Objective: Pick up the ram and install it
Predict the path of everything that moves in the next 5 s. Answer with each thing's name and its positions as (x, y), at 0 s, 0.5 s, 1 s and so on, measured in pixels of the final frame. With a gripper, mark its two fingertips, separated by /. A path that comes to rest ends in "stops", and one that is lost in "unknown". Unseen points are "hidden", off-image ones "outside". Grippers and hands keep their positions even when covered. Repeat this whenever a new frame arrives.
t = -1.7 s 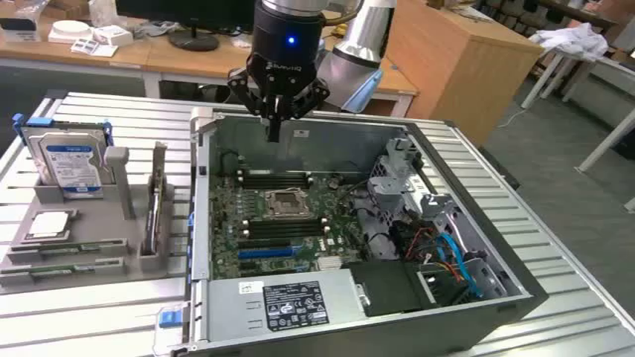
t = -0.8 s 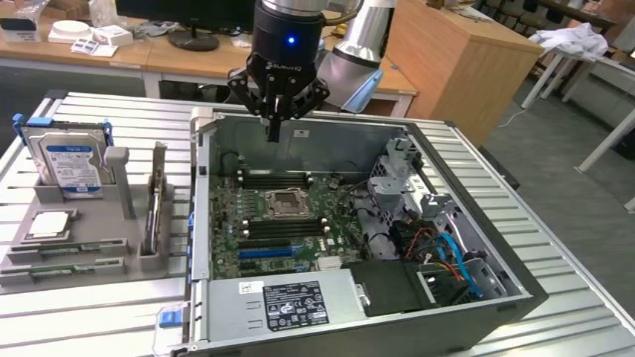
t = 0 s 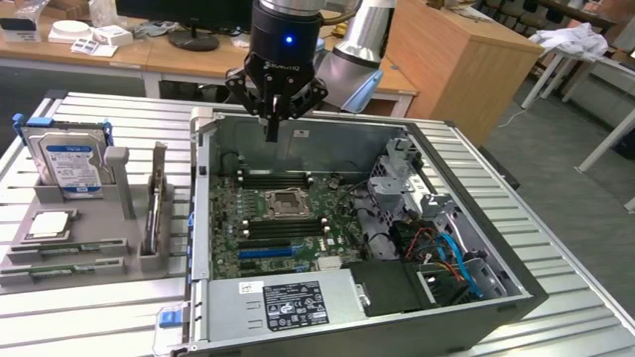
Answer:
black two-finger gripper: (269, 141)/(274, 141) (261, 140)/(266, 140) (253, 140)/(258, 140) (241, 140)/(246, 140) (229, 139)/(234, 139) (217, 139)/(222, 139) (206, 138)/(211, 138) (194, 138)/(199, 138) (180, 138)/(185, 138) (166, 138)/(171, 138) (156, 137)/(161, 137)

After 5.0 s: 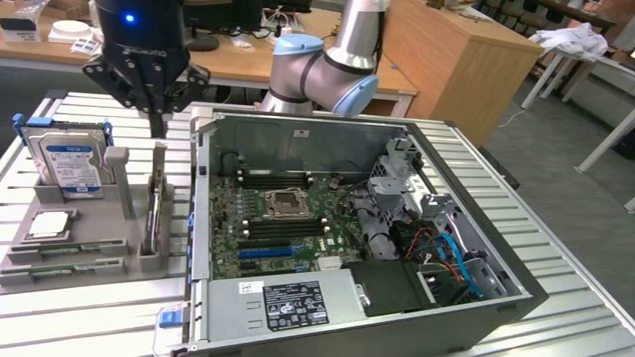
black two-finger gripper: (156, 137)/(161, 137) (145, 137)/(150, 137) (133, 137)/(138, 137) (119, 136)/(124, 136) (104, 136)/(109, 136) (91, 135)/(96, 135) (79, 135)/(84, 135) (65, 135)/(70, 135) (57, 135)/(62, 135) (51, 135)/(56, 135) (48, 135)/(53, 135)

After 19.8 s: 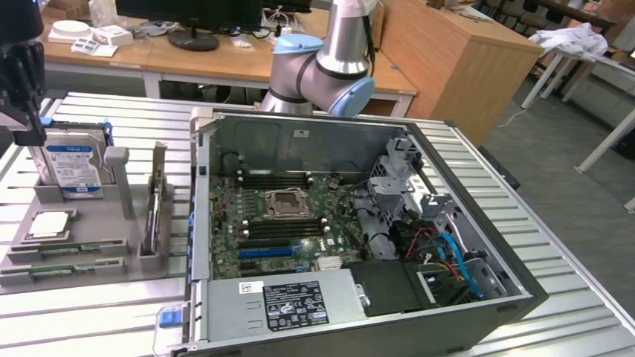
black two-finger gripper: (31, 145)/(32, 142) (31, 145)/(32, 142) (31, 145)/(32, 142) (31, 145)/(32, 142) (31, 145)/(32, 142) (30, 146)/(33, 141) (29, 149)/(35, 138) (28, 152)/(36, 138) (30, 156)/(38, 142) (33, 163)/(41, 148) (35, 169)/(43, 153)

